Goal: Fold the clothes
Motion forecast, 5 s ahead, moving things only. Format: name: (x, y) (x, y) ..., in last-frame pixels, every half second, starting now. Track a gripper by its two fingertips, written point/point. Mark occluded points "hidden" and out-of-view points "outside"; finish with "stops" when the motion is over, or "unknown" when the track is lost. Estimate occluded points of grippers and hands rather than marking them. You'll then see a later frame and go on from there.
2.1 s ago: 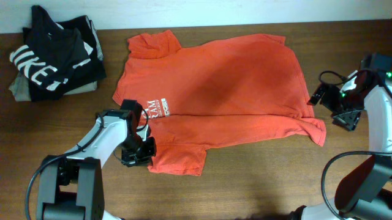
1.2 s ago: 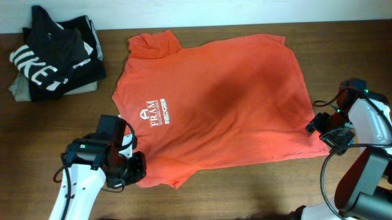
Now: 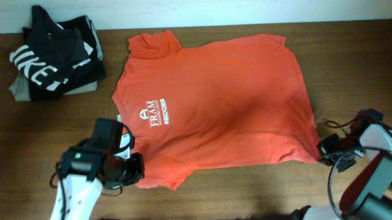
red-orange T-shirt: (212, 108) (213, 95) (214, 83) (214, 82) (213, 82) (213, 82) (211, 84) (195, 92) (187, 95) stops
robot's left gripper: (142, 174)/(142, 174) (135, 131)/(135, 131) (130, 82)/(130, 82) (122, 93)/(122, 93) (105, 105)/(122, 96) (126, 113)/(126, 113) (128, 124)/(128, 124) (97, 144)/(97, 144) stops
robot's right gripper: (319, 160)/(319, 160) (337, 120)/(338, 120) (313, 89)/(313, 89) (311, 80)/(311, 80) (304, 71)/(320, 92) (278, 81)/(288, 92) (279, 82)/(289, 94) (280, 84)/(290, 95) (273, 89)/(283, 101) (264, 92)/(274, 104) (267, 91)/(271, 96)

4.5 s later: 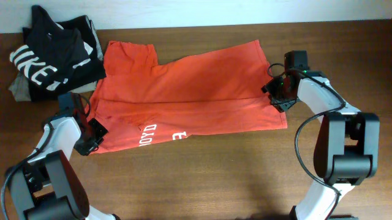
robot's left gripper: (98, 142)/(98, 142) (97, 142)/(97, 142) (96, 138)/(96, 138) (80, 126)/(94, 115) (126, 126)/(144, 111) (134, 127)/(149, 114) (132, 130)/(146, 117) (133, 132)/(144, 121) (137, 129)/(141, 124) (138, 118)/(138, 118) (127, 98)/(150, 86)
robot's right gripper: (264, 92)/(274, 104) (268, 90)/(272, 96) (270, 80)/(275, 87) (266, 72)/(281, 93) stops

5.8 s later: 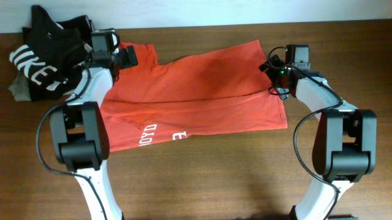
robot's left gripper: (107, 57)/(132, 51) (110, 53)/(133, 50) (108, 55)/(131, 51) (120, 52)/(125, 52) stops
robot's right gripper: (263, 66)/(277, 86) (263, 66)/(277, 86) (263, 66)/(277, 86) (265, 48)/(283, 64) (267, 55)/(284, 73) (271, 51)/(288, 71) (272, 57)/(290, 77) (280, 69)/(297, 89) (267, 41)/(287, 55) (243, 43)/(262, 50) (244, 38)/(266, 43)

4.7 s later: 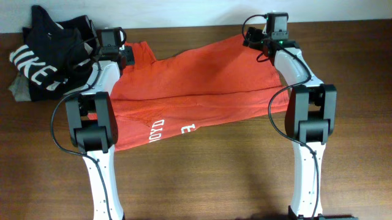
red-orange T-shirt: (187, 90) (187, 90) (187, 90) (195, 95) (196, 100) (197, 107) (197, 112) (197, 114) stops
robot's left gripper: (118, 54)/(126, 53) (118, 54)/(126, 53) (123, 55)/(123, 55) (147, 71)/(147, 71) (123, 68)/(123, 68) (117, 96)/(117, 96) (120, 113)/(120, 113) (121, 118)/(121, 118) (122, 123)/(122, 123) (111, 117)/(127, 113) (155, 100)/(156, 100)
robot's right gripper: (247, 34)/(268, 40) (241, 40)/(257, 43) (257, 45)/(257, 45) (278, 53)/(278, 54) (287, 51)/(287, 51) (289, 64)/(290, 64) (290, 79)/(290, 79) (292, 85)/(292, 85) (293, 96)/(294, 96) (281, 95)/(309, 101) (263, 86)/(267, 88)

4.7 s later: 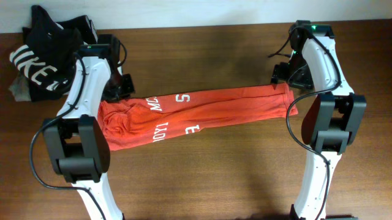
red-orange T-shirt: (196, 116) (196, 116) (192, 117) (187, 120) (183, 122) (183, 122) (195, 125) stops
robot's left gripper: (123, 100)/(128, 99) (161, 107)/(161, 107) (157, 121)/(157, 121) (127, 130)/(127, 130) (115, 133)/(115, 133) (116, 127)/(116, 127) (110, 131)/(110, 131) (98, 117)/(100, 116) (85, 119)/(114, 106) (90, 119)/(118, 105) (95, 117)/(123, 103)
robot's right gripper: (274, 88)/(294, 93) (254, 89)/(254, 89) (257, 105)/(257, 105) (277, 111)/(277, 111) (283, 111)/(283, 111) (253, 114)/(257, 114) (278, 125)/(278, 125) (286, 94)/(316, 106) (313, 90)/(342, 104) (293, 100)/(315, 111) (285, 116)/(299, 124)

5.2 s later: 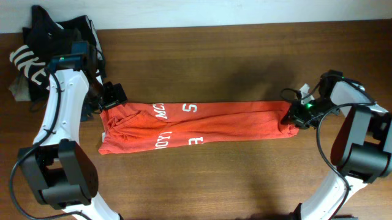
red-orange T-shirt: (196, 125) (208, 125) (192, 125) (185, 125) stops
robot's left gripper: (95, 117)/(123, 104) (97, 119)/(125, 106) (97, 117)/(125, 105) (99, 116)/(127, 104) (99, 116)/(127, 104) (101, 114)/(129, 102) (105, 111)/(132, 100) stops
robot's right gripper: (282, 123)/(285, 124) (298, 119)/(298, 119) (252, 113)/(253, 113) (232, 117)/(234, 117) (219, 120)/(242, 120) (259, 108)/(285, 113) (231, 108)/(253, 109) (200, 126)/(224, 123) (208, 123)/(220, 122) (211, 114)/(212, 114) (195, 122)/(203, 121)

